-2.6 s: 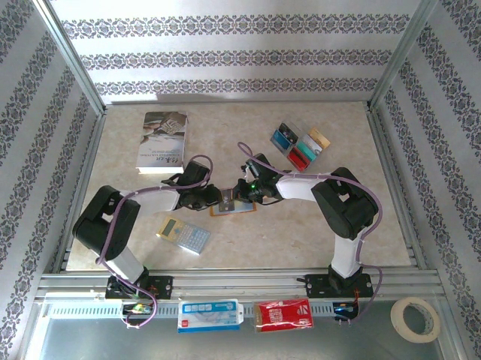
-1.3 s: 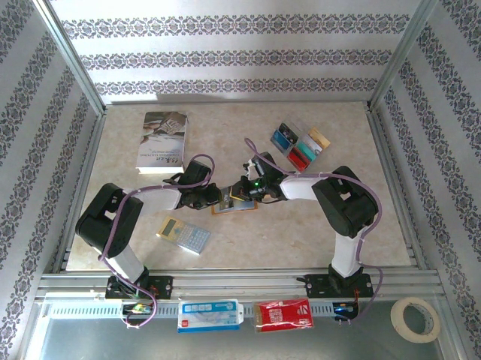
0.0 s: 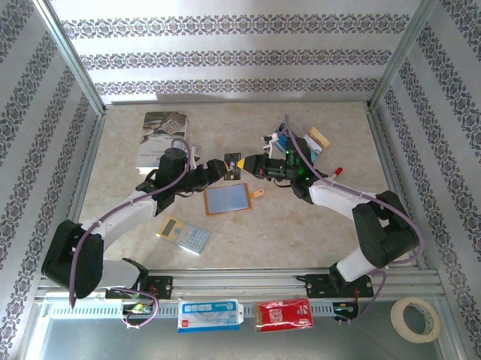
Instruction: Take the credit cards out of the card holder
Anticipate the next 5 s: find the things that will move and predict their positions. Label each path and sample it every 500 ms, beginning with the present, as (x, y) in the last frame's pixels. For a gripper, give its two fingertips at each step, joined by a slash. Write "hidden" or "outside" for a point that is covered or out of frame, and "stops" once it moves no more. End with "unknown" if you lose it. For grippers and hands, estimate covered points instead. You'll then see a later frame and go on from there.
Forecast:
black credit card: (232, 166) (230, 158) (231, 154) (229, 151) (228, 150) (256, 145) (283, 125) (285, 128) (288, 131) stops
robot's left gripper: (216, 177)/(228, 169) (227, 166)/(232, 161) (230, 159)/(231, 158) (229, 155)/(229, 155) (226, 157)/(227, 153) (191, 180)/(203, 171) (177, 188)/(195, 178) (177, 187)/(197, 176) (178, 187)/(198, 176) (181, 188)/(200, 176) (183, 188)/(201, 176)
robot's right gripper: (239, 164)/(239, 164) (237, 156)/(237, 156) (238, 152)/(238, 152) (235, 149)/(235, 151) (234, 148)/(234, 149) (263, 143)/(264, 143) (286, 125)/(286, 125) (286, 119)/(287, 119) (288, 126)/(288, 126) (287, 128)/(287, 128) (288, 130)/(291, 128)

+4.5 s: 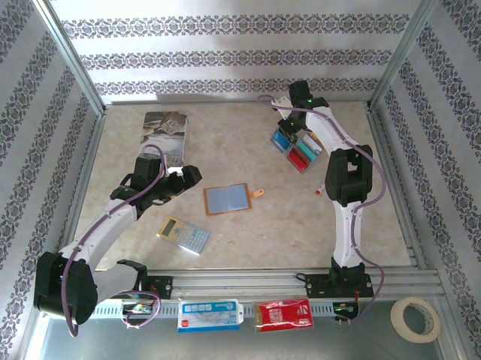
robot's left gripper: (181, 188)/(200, 176) (183, 188)/(201, 176) (183, 188)/(201, 176) (183, 189)/(201, 178) (188, 196)/(206, 185) (201, 199)/(214, 194) (209, 199)/(218, 196) (207, 201)/(215, 199) (210, 202)/(216, 200) (216, 200)/(222, 199) (221, 196)/(227, 194)
robot's right gripper: (287, 128)/(287, 128) (288, 130)/(291, 128) (287, 128)/(292, 125) (267, 141)/(277, 138) (249, 179)/(261, 178) (236, 188)/(247, 188) (237, 194)/(246, 195) stops

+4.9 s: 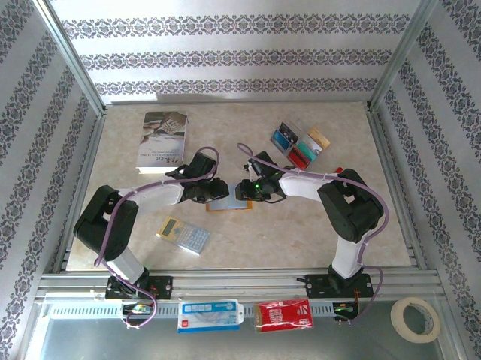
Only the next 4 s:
robot's left gripper: (221, 195)/(227, 194) (210, 199)/(222, 195) (208, 202)/(221, 198) (219, 201)/(226, 199) (218, 196)/(227, 193) (157, 167)/(182, 156) (121, 185)/(149, 175) (124, 182)/(151, 176) (141, 173)/(166, 172)
robot's right gripper: (238, 197)/(246, 197) (238, 197)/(246, 197) (238, 197)/(246, 197) (238, 197)/(246, 197) (238, 192)/(246, 193) (286, 146)/(306, 150) (332, 159)/(360, 168) (330, 168)/(356, 175) (317, 162)/(343, 165)

